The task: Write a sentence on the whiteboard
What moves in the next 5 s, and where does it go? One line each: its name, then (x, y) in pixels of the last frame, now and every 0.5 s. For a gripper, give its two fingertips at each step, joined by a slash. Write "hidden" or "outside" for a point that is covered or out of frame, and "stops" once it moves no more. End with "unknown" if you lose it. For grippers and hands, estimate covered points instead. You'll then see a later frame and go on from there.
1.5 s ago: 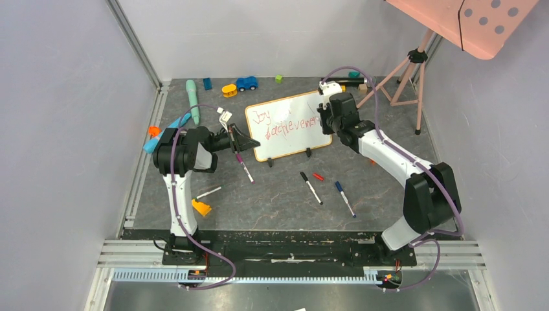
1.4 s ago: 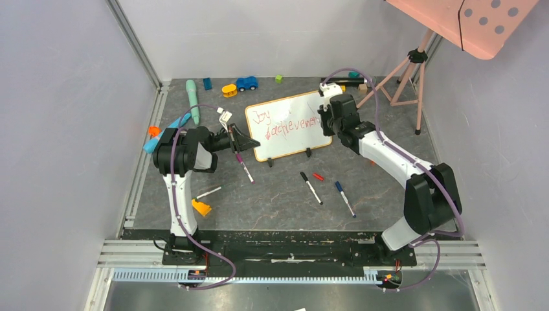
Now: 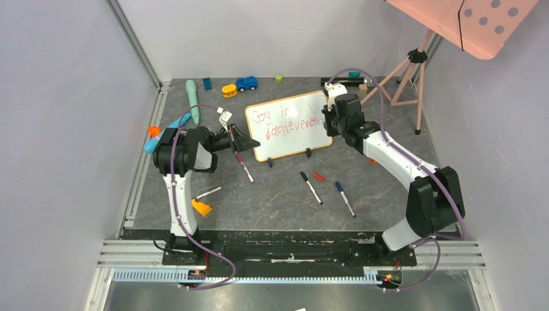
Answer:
white marker with red tip: (328, 118) (328, 117) (329, 116) (329, 115) (329, 114) (329, 116) (329, 121) (333, 123) (338, 123) stops
robot's left gripper: (260, 144)/(260, 144) (260, 144)/(260, 144) (260, 144)/(260, 144) (260, 144)/(260, 144) (260, 144)/(260, 144) (260, 144)/(260, 144) (260, 144)/(260, 144) (260, 144)/(260, 144) (260, 144)/(260, 144) (261, 153)/(262, 156) (255, 149)/(258, 153)
robot's right gripper: (327, 124)/(328, 124) (327, 123)/(328, 123) (330, 122)/(331, 122) (330, 117)/(331, 117) (327, 115)/(329, 115) (327, 121)/(328, 121) (329, 129)/(330, 128) (331, 128)/(333, 128) (335, 122)/(337, 122) (338, 128)/(339, 128) (338, 127)/(339, 126)

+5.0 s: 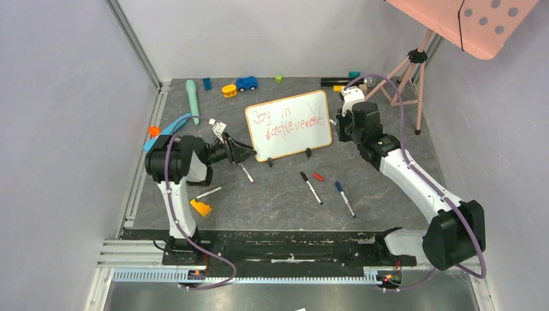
white marker with red tip: (340, 125) (338, 126) (338, 134) (338, 145) (343, 153) (355, 156) (366, 159) (373, 161) (374, 162) (371, 164) (339, 161)
red marker cap: (319, 177) (319, 177) (319, 177) (319, 177) (319, 177) (319, 177) (319, 177) (319, 177) (319, 177) (315, 176) (297, 139)
robot's left gripper: (253, 148)/(256, 152) (235, 135)/(240, 138) (214, 145)/(230, 142) (211, 175)/(223, 161) (221, 154)/(229, 141) (257, 149)/(270, 137) (288, 174)/(304, 163) (310, 178)/(321, 170) (308, 177)/(317, 170) (312, 174)/(312, 174) (290, 129)/(290, 129)
robot's right gripper: (338, 126)/(339, 125) (335, 125)/(336, 125) (337, 134)/(338, 134) (339, 143)/(340, 142) (339, 155)/(340, 155) (343, 157)/(344, 157) (363, 159)/(365, 159) (373, 161)/(374, 161) (374, 161)/(376, 161) (373, 161)/(374, 161) (341, 167)/(342, 166)

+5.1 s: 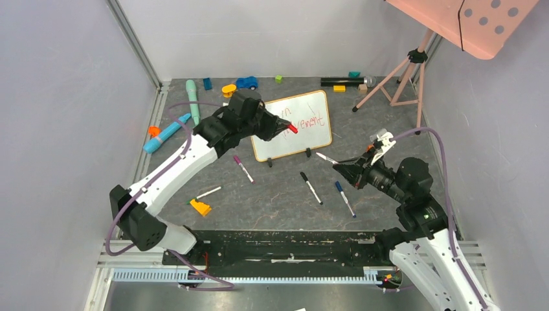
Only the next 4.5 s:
white marker with red tip: (329, 160) (324, 149) (321, 144) (321, 138) (323, 127) (322, 116) (325, 137) (319, 155) (309, 169) (299, 182)
red marker cap: (293, 129) (301, 134) (305, 134) (307, 128) (312, 118) (312, 106) (315, 130) (310, 146) (300, 157) (291, 168)
robot's left gripper: (288, 125)/(288, 125) (299, 133)/(299, 133) (300, 130)/(300, 130) (301, 130)/(301, 130) (307, 122)/(307, 122) (310, 104)/(310, 104) (303, 142)/(315, 123) (242, 145)/(260, 134) (223, 147)/(245, 140) (209, 155)/(233, 151)
robot's right gripper: (334, 164)/(335, 163) (327, 151)/(328, 150) (328, 148)/(329, 148) (327, 146)/(328, 145) (324, 135)/(325, 134) (324, 116)/(326, 116) (327, 128)/(328, 127) (312, 181)/(313, 180) (295, 161)/(308, 160) (333, 144)/(356, 144)

